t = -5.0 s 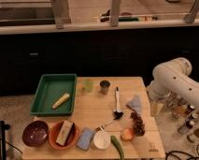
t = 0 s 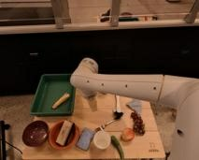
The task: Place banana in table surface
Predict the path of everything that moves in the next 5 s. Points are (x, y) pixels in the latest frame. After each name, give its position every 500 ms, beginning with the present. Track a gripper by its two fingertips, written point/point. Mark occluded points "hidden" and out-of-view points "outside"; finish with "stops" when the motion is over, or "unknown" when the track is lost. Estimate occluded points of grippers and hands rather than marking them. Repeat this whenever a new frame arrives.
robot's right gripper: (94, 110)/(86, 91) (89, 110)/(80, 91) (84, 109)/(75, 92) (79, 109)/(71, 92) (76, 109)/(69, 92) (73, 110)/(67, 93) (72, 107)/(65, 91) (70, 104)/(61, 88) (66, 103)/(56, 88) (66, 104)/(55, 89) (65, 106)/(55, 92)

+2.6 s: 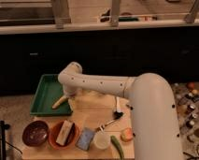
yellow banana: (61, 101) (61, 101) (61, 101) (61, 101) (61, 101) (61, 100) (60, 100) (60, 100) (62, 100) (64, 101) (65, 101)
robot's right gripper: (73, 110)/(66, 93) (71, 107)/(64, 90) (69, 104)/(60, 88) (66, 103)/(55, 88) (66, 104)/(55, 90) (65, 106)/(55, 92) (64, 106)/(55, 94) (61, 103)/(58, 99) (60, 102)/(60, 101) (60, 99)/(60, 99) (59, 97)/(59, 96)

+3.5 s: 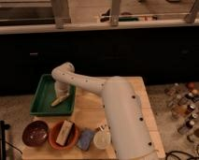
yellow banana: (60, 100) (62, 100) (64, 101) (65, 101) (67, 102) (69, 102) (71, 102) (72, 103) (74, 103) (75, 105) (76, 105)
robot's right gripper: (61, 103)/(58, 99) (60, 102)/(60, 101) (60, 99)/(60, 99) (59, 97)/(59, 96) (61, 95)/(61, 94) (65, 94)/(64, 93) (69, 97)/(68, 96) (73, 100)/(72, 99) (75, 103)/(74, 102) (74, 105)/(74, 104) (75, 106)/(74, 105)

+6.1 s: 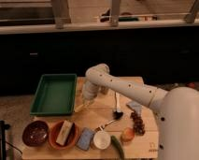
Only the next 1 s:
yellow banana: (84, 106) (86, 108) (89, 109)
robot's right gripper: (84, 106)/(83, 105) (88, 109)/(85, 105) (94, 115)/(84, 101)

